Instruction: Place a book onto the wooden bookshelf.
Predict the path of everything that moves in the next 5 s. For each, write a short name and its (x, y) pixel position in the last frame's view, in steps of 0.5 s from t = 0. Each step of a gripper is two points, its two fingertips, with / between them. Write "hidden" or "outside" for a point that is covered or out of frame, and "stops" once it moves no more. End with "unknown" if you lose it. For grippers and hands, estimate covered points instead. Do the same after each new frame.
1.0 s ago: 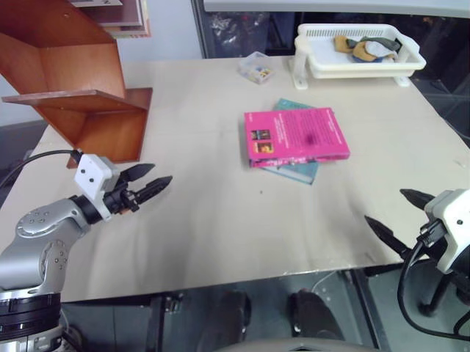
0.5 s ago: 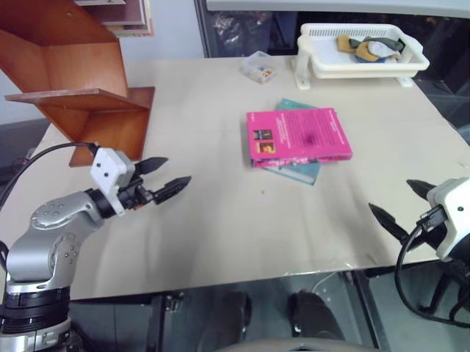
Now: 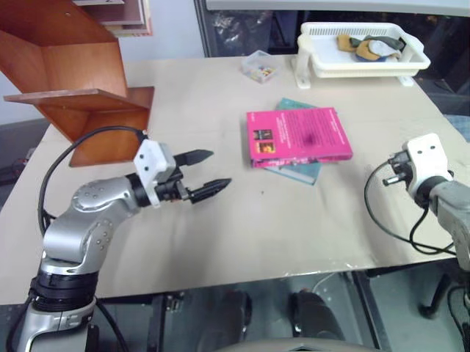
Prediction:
pink book: (295, 136) (295, 136) (281, 136) (267, 136) (267, 136) (268, 136) (272, 136) (272, 135) (264, 133) (244, 128) (227, 126)
teal book: (294, 139) (294, 139) (294, 139) (294, 139) (294, 139) (295, 139) (299, 139) (298, 139) (291, 140) (271, 134) (251, 128)
left gripper: (214, 153)/(231, 180) (224, 152)/(242, 180) (222, 153)/(241, 179) (220, 153)/(239, 178) (237, 160)/(247, 166) (248, 161)/(252, 154) (257, 153)/(262, 139) (255, 146)/(259, 133) (245, 144)/(249, 132) (227, 139)/(230, 128) (211, 139)/(213, 128)
right gripper: (391, 168)/(405, 153) (355, 155)/(370, 139) (333, 156)/(350, 145) (311, 157)/(330, 150) (307, 181)/(332, 160) (307, 194)/(337, 165) (312, 190)/(345, 163) (314, 190)/(347, 162) (314, 187)/(348, 160) (309, 186)/(343, 159) (304, 185)/(337, 158)

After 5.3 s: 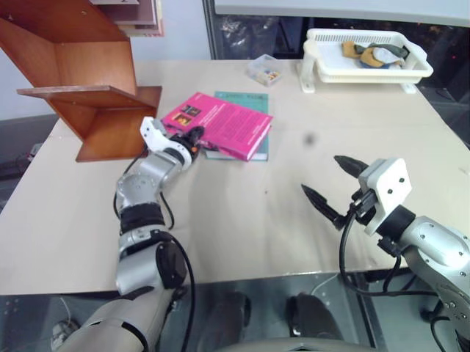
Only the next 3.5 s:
pink book: (217, 125) (241, 126) (270, 128) (233, 98) (153, 55) (110, 49) (91, 67) (80, 78)
teal book: (239, 125) (238, 124) (235, 124) (231, 124) (229, 123) (226, 123) stops
left gripper: (202, 139)/(203, 128) (220, 134)/(223, 123) (244, 134)/(248, 123) (211, 106)/(211, 91) (137, 67)/(127, 45) (99, 60)/(79, 28) (86, 75)/(53, 31) (89, 81)/(51, 32)
right gripper: (301, 184)/(333, 157) (303, 183)/(336, 156) (306, 182)/(340, 155) (300, 173)/(333, 144) (285, 151)/(315, 118) (272, 140)/(301, 103) (261, 136)/(288, 96) (260, 137)/(286, 98)

